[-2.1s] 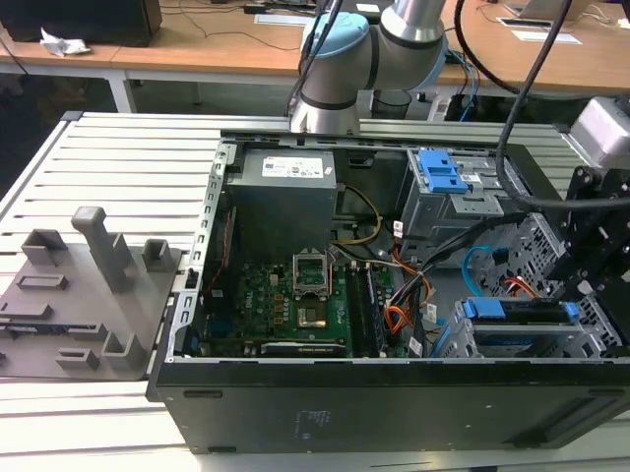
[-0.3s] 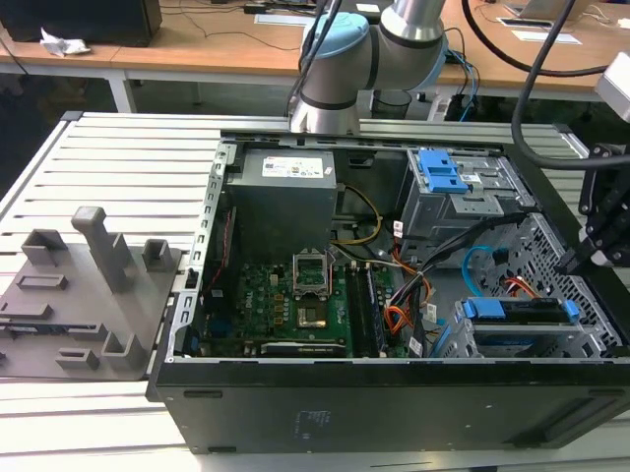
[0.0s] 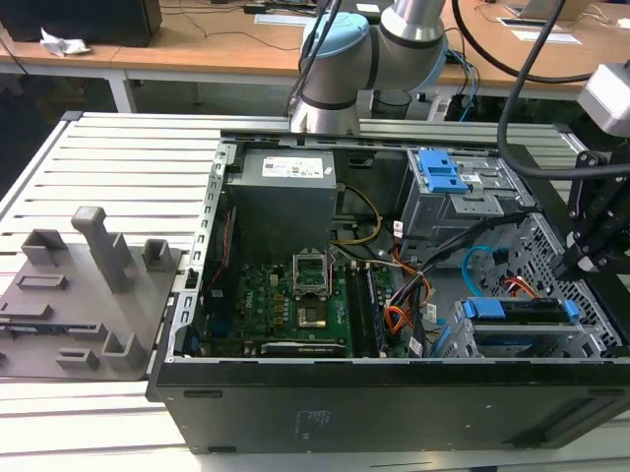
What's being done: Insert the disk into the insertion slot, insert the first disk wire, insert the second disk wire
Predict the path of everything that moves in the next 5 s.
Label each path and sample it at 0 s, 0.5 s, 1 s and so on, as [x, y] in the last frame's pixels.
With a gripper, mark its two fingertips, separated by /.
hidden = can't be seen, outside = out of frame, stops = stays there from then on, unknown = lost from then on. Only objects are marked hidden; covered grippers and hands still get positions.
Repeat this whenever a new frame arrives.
gripper: [571, 264]/[571, 264] [551, 266]/[551, 267] [540, 267]/[540, 267] [539, 267]/[540, 267] [539, 267]/[539, 267] [537, 262]/[542, 272] [532, 254]/[541, 272] [523, 240]/[532, 256] [516, 239]/[525, 255] [508, 237]/[518, 253] [501, 239]/[511, 254]

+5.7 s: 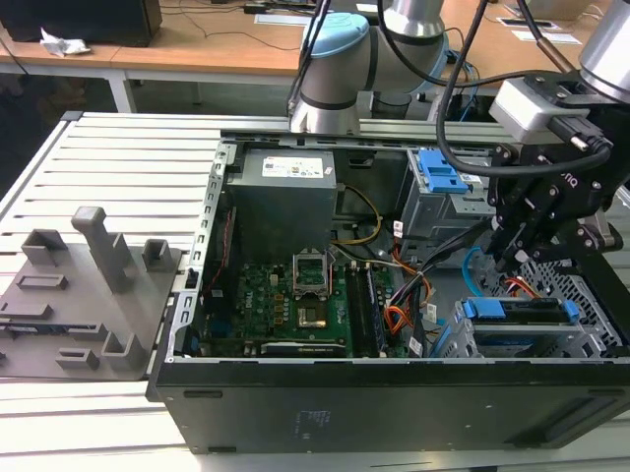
blue SATA cable: [481, 267] [482, 270] [482, 272] [483, 275] [483, 277] [487, 277] [490, 277] [493, 277] stops
gripper: [496, 246]/[508, 261] [500, 250]/[505, 257] [501, 252]/[504, 257] [507, 269]/[511, 274] [508, 277]/[512, 282] [507, 278]/[510, 283] [514, 280]/[517, 285] [521, 283]/[524, 288] [523, 284]/[526, 289] stops

